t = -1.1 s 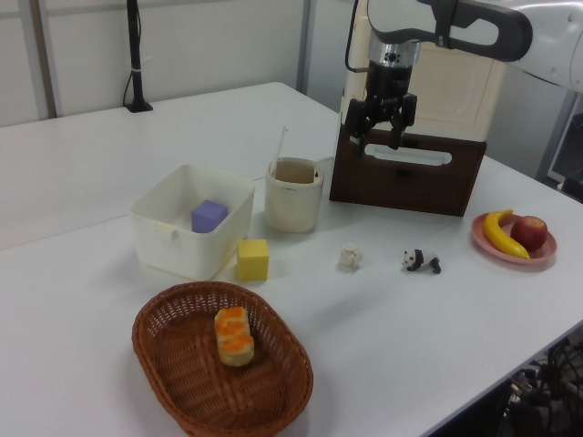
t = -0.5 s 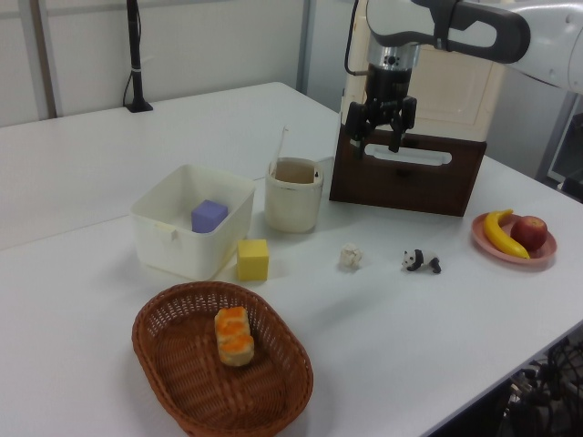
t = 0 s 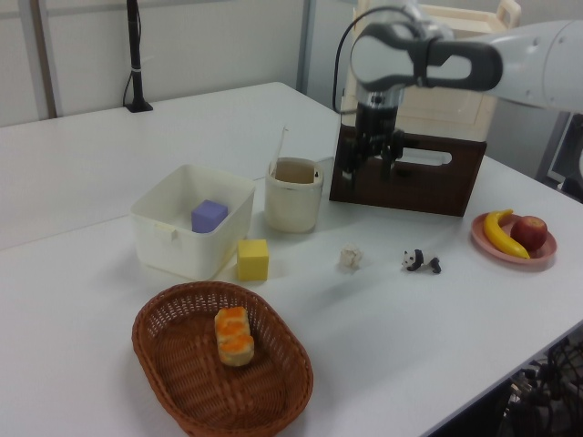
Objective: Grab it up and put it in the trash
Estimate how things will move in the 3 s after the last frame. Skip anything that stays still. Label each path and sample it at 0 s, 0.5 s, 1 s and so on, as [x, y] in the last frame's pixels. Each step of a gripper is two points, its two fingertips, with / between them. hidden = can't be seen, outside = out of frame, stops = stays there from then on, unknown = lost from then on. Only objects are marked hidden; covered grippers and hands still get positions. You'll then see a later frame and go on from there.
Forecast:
crumpled white paper ball: [351, 256] [351, 256] [351, 256] [343, 235] [327, 170] [319, 145] hidden
gripper: [383, 179]/[350, 187] [372, 209]/[343, 220] [363, 247]/[338, 261] [345, 240]/[339, 243] [326, 165]/[322, 166] [318, 150]/[298, 153] [336, 156]/[302, 159]

